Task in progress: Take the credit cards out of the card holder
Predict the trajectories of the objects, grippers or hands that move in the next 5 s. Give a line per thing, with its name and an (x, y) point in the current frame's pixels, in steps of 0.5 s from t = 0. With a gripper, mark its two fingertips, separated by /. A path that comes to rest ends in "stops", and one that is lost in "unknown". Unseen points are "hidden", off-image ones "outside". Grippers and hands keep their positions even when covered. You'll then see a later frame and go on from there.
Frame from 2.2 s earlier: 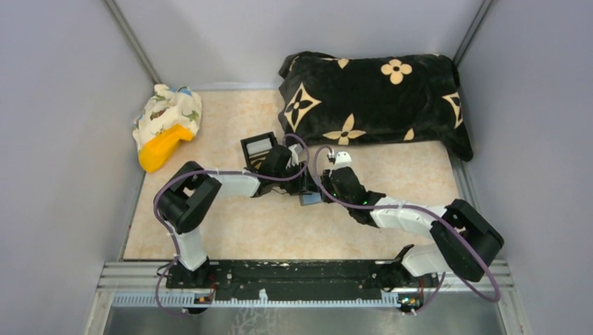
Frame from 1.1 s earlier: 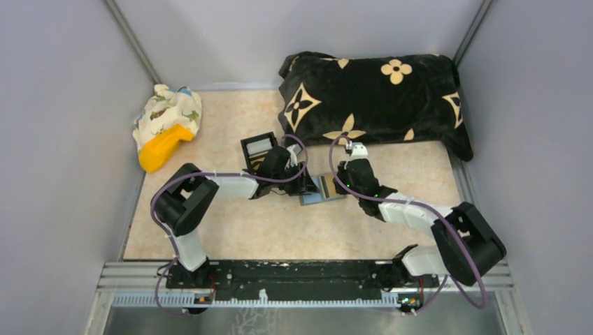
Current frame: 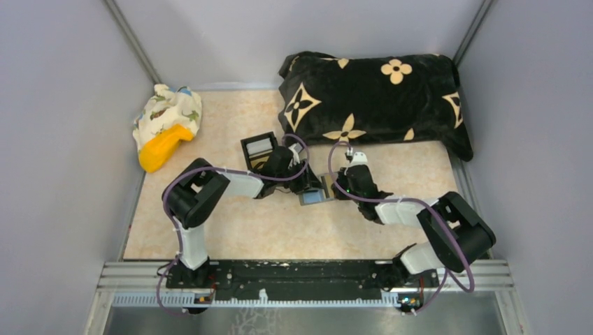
robot's right gripper: (332, 186)/(332, 186) (329, 187)/(329, 187) (338, 184)/(338, 184) (342, 185)/(342, 185) (344, 185)/(344, 185) (346, 185)/(346, 185) (342, 187)/(342, 187) (346, 185)/(346, 185) (343, 183)/(343, 183) (340, 187)/(340, 187) (338, 187)/(338, 187)

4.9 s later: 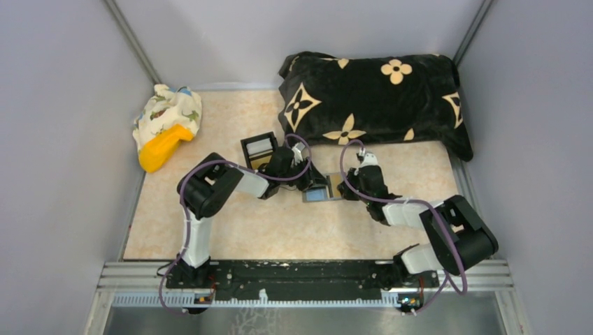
robot's right gripper: (338, 187)/(338, 187) (335, 186)/(336, 186) (334, 186)/(334, 186) (334, 186)/(334, 186) (349, 187)/(349, 187) (350, 186)/(350, 187) (350, 186)/(350, 186) (349, 186)/(350, 186) (347, 186)/(347, 186) (343, 190)/(343, 190) (340, 190)/(340, 190)

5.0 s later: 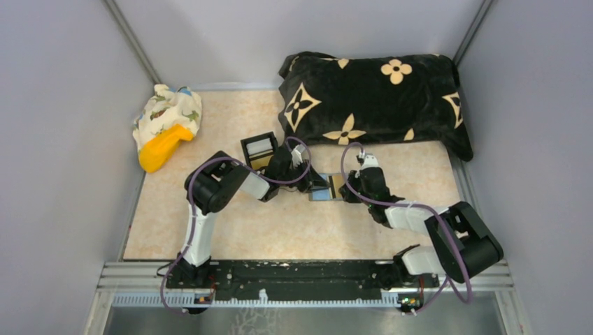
robot's right gripper: (339, 190)/(340, 190) (337, 189)/(337, 189) (335, 189)/(336, 189) (341, 188)/(341, 188) (345, 189)/(346, 189) (353, 188)/(353, 188) (359, 189)/(360, 190) (354, 186)/(355, 186) stops

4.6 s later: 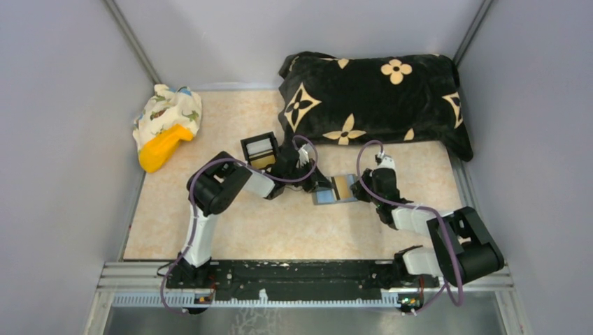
gold credit card with black stripe: (340, 188) (330, 183) (323, 177) (323, 172) (323, 172) (323, 175) (322, 176) stops
robot's left gripper: (334, 187)/(334, 187) (325, 182)/(325, 182) (318, 174)/(318, 174) (315, 168)/(315, 168) (317, 175)/(317, 175) (316, 173)/(316, 173) (316, 174)/(316, 174) (318, 176)/(318, 176) (320, 179)/(319, 177) (320, 180)/(320, 178) (325, 180)/(324, 178)
robot's right gripper: (351, 187)/(352, 187) (350, 186)/(351, 186) (350, 186)/(350, 186) (337, 181)/(350, 181) (330, 180)/(341, 178) (335, 174)/(345, 172) (334, 173)/(344, 171) (329, 174)/(334, 172) stops

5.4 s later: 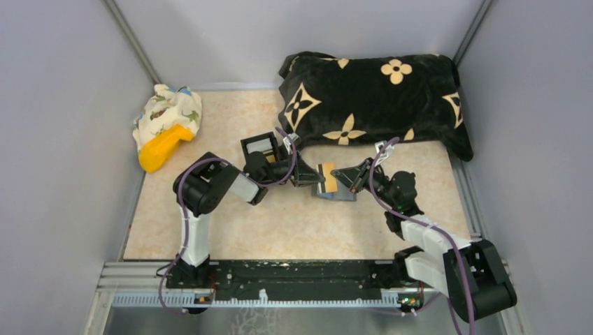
gold credit card with black stripe: (327, 178) (327, 178) (323, 168) (309, 127) (287, 127) (271, 142) (265, 155) (262, 164) stops
robot's left gripper: (326, 180)/(326, 179) (325, 179)/(325, 179) (321, 172)/(321, 172) (307, 127)/(307, 127) (281, 122)/(281, 122) (267, 137)/(267, 137) (263, 153)/(263, 153) (259, 163)/(259, 163) (258, 162)/(258, 163) (260, 152)/(261, 154) (260, 101)/(267, 110)
robot's right gripper: (332, 170)/(332, 170) (332, 171)/(332, 171) (331, 172)/(335, 171) (335, 174)/(340, 173) (335, 183)/(339, 183) (333, 191)/(337, 191) stops

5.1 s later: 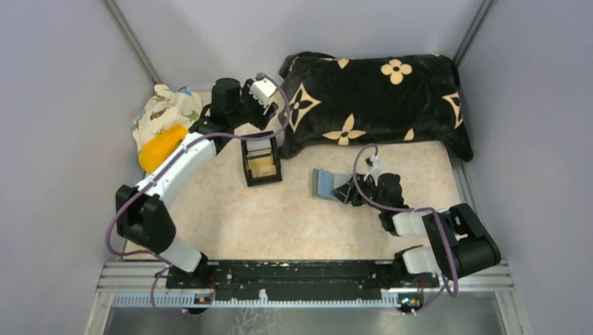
grey-blue folding card holder: (334, 185) (334, 185) (334, 185) (333, 186) (333, 186) (332, 186) (328, 187) (328, 187) (327, 188) (323, 190) (320, 190)
robot's left gripper: (263, 100)/(276, 113) (309, 140)/(326, 151) (330, 156)/(341, 161) (318, 178)/(324, 180) (318, 177)/(326, 180) (318, 178)/(327, 181) (320, 179)/(328, 182) (321, 179)/(329, 182) (317, 178)/(327, 181) (311, 171)/(322, 174) (310, 173)/(321, 175)
robot's right gripper: (331, 191)/(338, 191) (348, 166)/(361, 168) (350, 172)/(361, 174) (338, 181)/(345, 182) (340, 185)/(350, 187) (339, 181)/(349, 182) (342, 183)/(344, 183) (342, 184)/(343, 184) (332, 179)/(333, 178) (322, 184)/(323, 183) (313, 187)/(320, 186)

